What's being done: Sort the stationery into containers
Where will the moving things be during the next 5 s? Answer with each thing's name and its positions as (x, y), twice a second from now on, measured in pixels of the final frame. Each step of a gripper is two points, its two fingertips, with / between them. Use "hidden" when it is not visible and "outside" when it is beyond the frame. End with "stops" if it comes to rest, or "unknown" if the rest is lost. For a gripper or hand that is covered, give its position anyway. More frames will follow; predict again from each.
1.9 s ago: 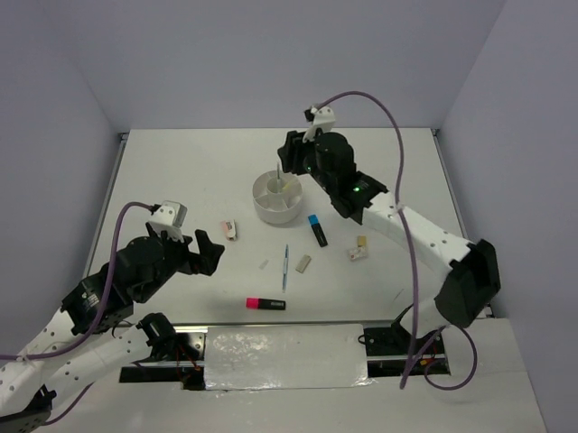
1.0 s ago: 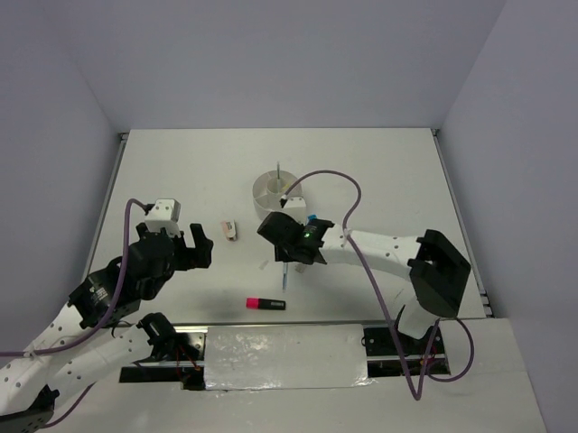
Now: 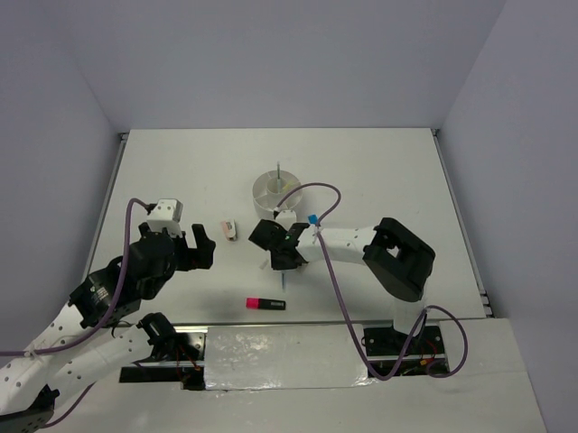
blue pen: (284, 267) (281, 259) (309, 233) (325, 238) (325, 241) (323, 241) (321, 244) (293, 255) (269, 266) (266, 267) (266, 262)
clear pen cap: (264, 264) (264, 264) hidden hidden hidden hidden hidden hidden (254, 216) stops
robot's left gripper: (181, 240)/(214, 242) (189, 240)/(221, 244) (235, 252)/(262, 259) (255, 258)/(271, 265) (256, 262)/(268, 268) (261, 262)/(267, 265) (264, 261)/(267, 262) (252, 210)/(255, 210) (251, 218)/(253, 219) stops
robot's right gripper: (281, 264)/(286, 264) (279, 253)/(281, 253) (316, 222)/(318, 222) (326, 234)/(328, 234) (324, 237)/(325, 237) (323, 237)/(324, 237) (320, 241)/(322, 241) (288, 255)/(289, 254) (265, 264)/(266, 263) (263, 265)/(264, 263) (264, 259)/(265, 258)

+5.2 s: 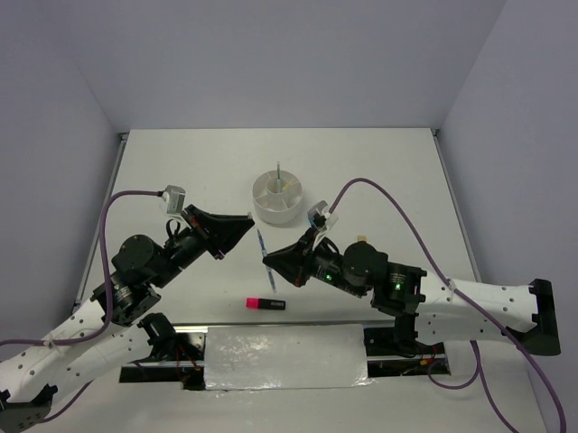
blue pen: (266, 261) (263, 261) (261, 258) (258, 248) (255, 237) (256, 239) (258, 246) (256, 248) (254, 249) (247, 236) (247, 234)
robot's left gripper: (251, 218)/(253, 219) (251, 218)/(253, 219) (251, 217)/(253, 218) (251, 217)/(253, 218) (254, 222)/(255, 223) (259, 230)/(259, 231) (257, 228)/(264, 245) (247, 210)/(259, 231) (257, 216)/(258, 218) (248, 205)/(249, 208) (247, 206)/(248, 208)
robot's right gripper: (264, 257)/(265, 256) (260, 257)/(261, 256) (259, 253)/(260, 252) (256, 242)/(257, 241) (252, 230)/(254, 229) (245, 243)/(252, 236) (243, 252)/(245, 249) (242, 254)/(244, 252) (240, 256)/(242, 254) (235, 239)/(237, 237) (238, 240)/(240, 238)

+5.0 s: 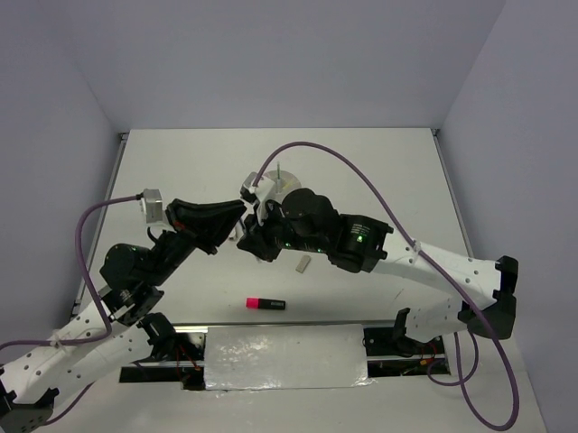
blue pen: (247, 234) (249, 225) (251, 217) (274, 183) (284, 163) hidden hidden hidden (277, 176) stops
clear pen cap: hidden hidden (254, 196) (277, 166) (285, 147) hidden hidden hidden (277, 166) stops
robot's left gripper: (247, 206)/(248, 208) (247, 193)/(249, 196) (210, 188)/(234, 190) (189, 216)/(221, 218) (171, 241)/(201, 248) (181, 240)/(212, 249) (181, 239)/(211, 248) (188, 238)/(221, 240) (211, 232)/(240, 224) (219, 233)/(245, 226) (221, 231)/(242, 225)
robot's right gripper: (238, 240)/(239, 238) (227, 230)/(228, 227) (237, 220)/(239, 218) (269, 183)/(272, 182) (277, 168)/(280, 167) (270, 167)/(273, 166) (265, 172)/(276, 167) (269, 147)/(289, 141) (304, 191)/(326, 183) (299, 216)/(318, 207) (294, 219)/(313, 209)

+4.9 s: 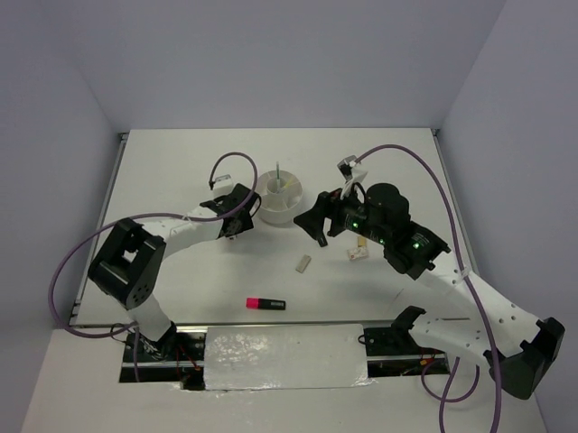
small pink stapler: (229, 230) hidden hidden (250, 234) (257, 239) (261, 243) (258, 243) (262, 238) (292, 206) (310, 170) (303, 163)
robot's left gripper: (220, 230)/(241, 223) (223, 235)/(239, 230) (225, 238)/(236, 235) (246, 238)/(256, 241) (261, 243)/(269, 250) (261, 243)/(269, 251) (255, 238)/(270, 252) (251, 230)/(273, 249) (248, 225)/(271, 242) (223, 239)/(247, 254) (215, 252)/(236, 271)
robot's right gripper: (294, 218)/(313, 209) (292, 220)/(310, 210) (293, 218)/(312, 209) (290, 213)/(309, 210) (264, 230)/(281, 228) (260, 234)/(267, 233) (254, 234)/(261, 232) (253, 237)/(259, 234) (294, 192)/(301, 189) (310, 149)/(315, 146) (298, 145)/(301, 142)

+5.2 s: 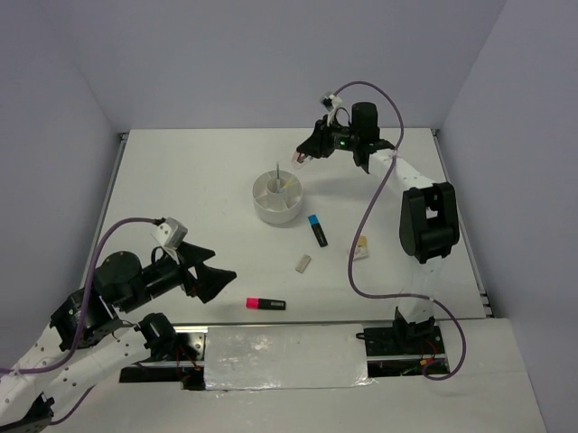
small pink stapler: (301, 160) (296, 165) (292, 170) (287, 178) stops
robot's left gripper: (215, 253)/(236, 272) (215, 254)/(235, 274) (216, 254)/(235, 274) (216, 254)/(235, 275) (215, 254)/(236, 274) (220, 247)/(248, 255) (269, 250)/(290, 257) (295, 254)/(308, 260) (296, 258)/(309, 265) (303, 263)/(304, 263) (259, 213)/(260, 213)
robot's right gripper: (297, 149)/(300, 146) (291, 155)/(294, 152) (286, 160)/(289, 158) (283, 164)/(290, 159) (290, 140)/(304, 135) (334, 170)/(356, 173) (351, 212)/(371, 215) (354, 218)/(374, 220) (353, 221)/(372, 222) stops

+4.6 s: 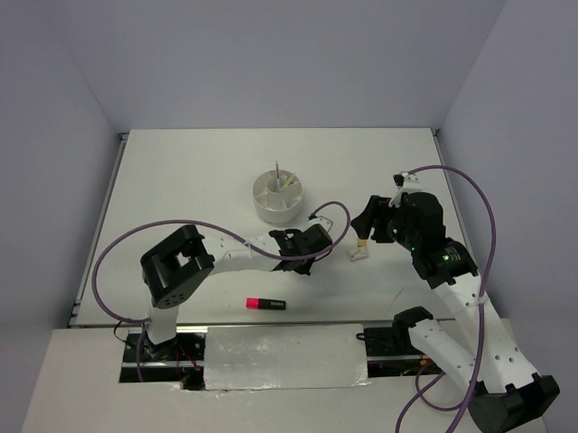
grey eraser: hidden hidden (242, 171) (254, 177) hidden (264, 189) stops
small yellow eraser: (361, 242) (361, 242) (361, 242) (361, 242) (361, 242) (361, 242) (361, 242) (361, 242) (358, 235) (311, 221) hidden
robot's left gripper: (301, 263)/(302, 263) (248, 203)/(249, 203) (241, 167)/(243, 167) (252, 171)/(257, 172) (255, 177)/(264, 178) (244, 177)/(264, 177) (203, 195)/(233, 194) (197, 228)/(227, 232) (202, 227)/(231, 231) (254, 217)/(275, 223) (273, 224)/(293, 227)
robot's right gripper: (352, 221)/(371, 222) (351, 221)/(370, 222) (350, 223)/(369, 222) (351, 224)/(370, 222) (350, 224)/(369, 223) (350, 223)/(372, 224) (353, 233)/(370, 235) (355, 242)/(367, 244) (356, 234)/(362, 235) (309, 224)/(315, 222) (288, 238)/(294, 233)

